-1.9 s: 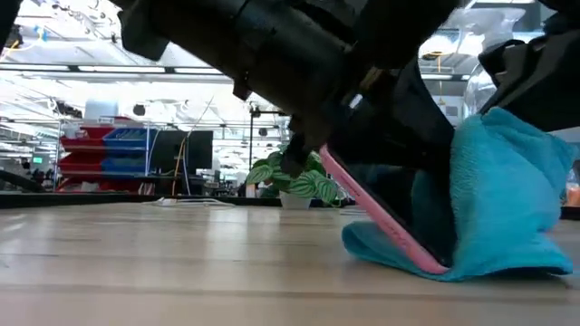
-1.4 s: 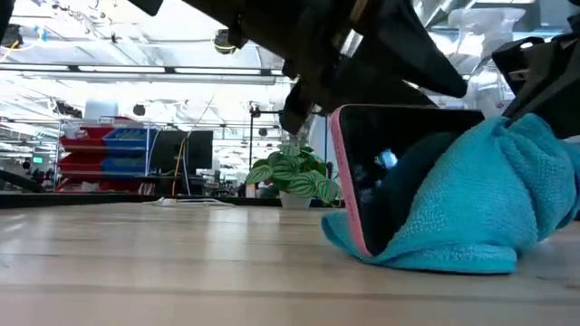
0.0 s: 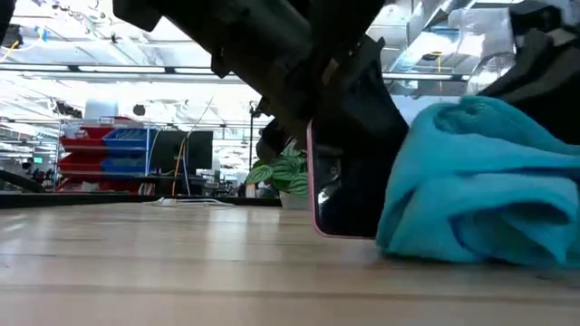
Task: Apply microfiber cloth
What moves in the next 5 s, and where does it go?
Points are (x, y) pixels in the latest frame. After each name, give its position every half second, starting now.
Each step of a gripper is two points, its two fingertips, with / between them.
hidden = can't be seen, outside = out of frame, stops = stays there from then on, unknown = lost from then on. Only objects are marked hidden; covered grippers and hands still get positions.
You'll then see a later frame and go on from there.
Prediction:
pink smartphone: (385, 177) (395, 157) (410, 113) (419, 78) (423, 61) (420, 64) (392, 59) (319, 111) (237, 179) (184, 227) (184, 227)
teal microfiber cloth: (486, 186) (505, 186) (507, 108) (500, 67) (496, 85) (495, 101) (519, 166) (527, 188) (529, 196) (532, 202) (562, 226)
left gripper: (411, 136)/(401, 148) (419, 127)/(410, 137) (423, 91)/(414, 99) (425, 60)/(416, 68) (427, 44)/(418, 53) (423, 45)/(414, 54) (405, 40)/(395, 48) (332, 90)/(315, 96) (247, 154)/(221, 158) (169, 188)/(138, 194) (284, 122)/(251, 147)
right gripper: (456, 109)/(471, 127) outside (458, 14)/(471, 29) (461, 18)/(473, 35) (466, 26)/(476, 45) (472, 43)/(483, 63) outside outside outside outside outside

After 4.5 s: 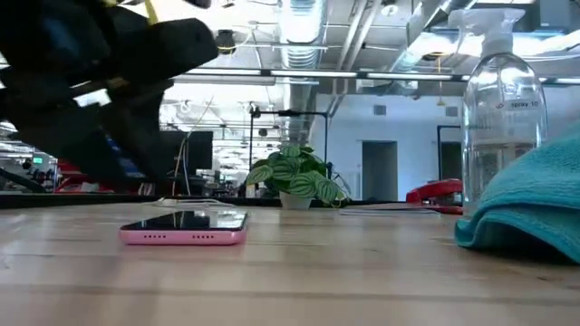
teal microfiber cloth: (532, 202) (562, 226) stops
clear spray bottle: (504, 127) (504, 127) (504, 127) (504, 127) (504, 127) (494, 125) (442, 129) (390, 133) (349, 136) stops
left gripper: (169, 188)/(138, 194) (284, 122)/(251, 147) (311, 131)/(280, 149) (312, 92)/(301, 98) (251, 104)/(246, 110) (255, 101)/(247, 110) (253, 98)/(245, 110) (252, 95)/(242, 110) (250, 85)/(240, 102) (238, 52)/(231, 70) (190, 54)/(190, 68)
right gripper: outside outside outside outside (519, 46)/(526, 53) (492, 25)/(489, 36) (441, 35)/(441, 48) (390, 44)/(393, 60) (378, 42)/(375, 69) (490, 7)/(455, 64) (488, 15)/(452, 58)

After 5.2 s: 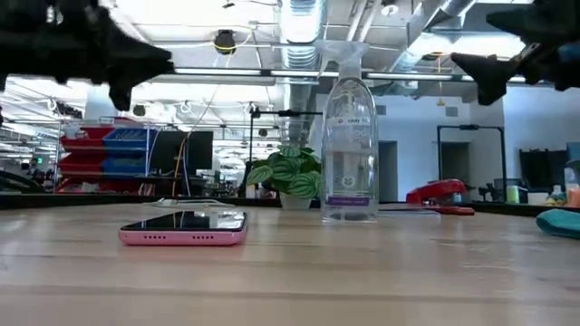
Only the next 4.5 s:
left gripper: (171, 55)/(174, 68) (162, 67)/(166, 75) (156, 104)/(159, 111) (154, 90)/(158, 97) (152, 75)/(156, 82) (150, 63)/(154, 71) stops
right gripper: (487, 18)/(450, 56) (469, 82)/(444, 108) stops

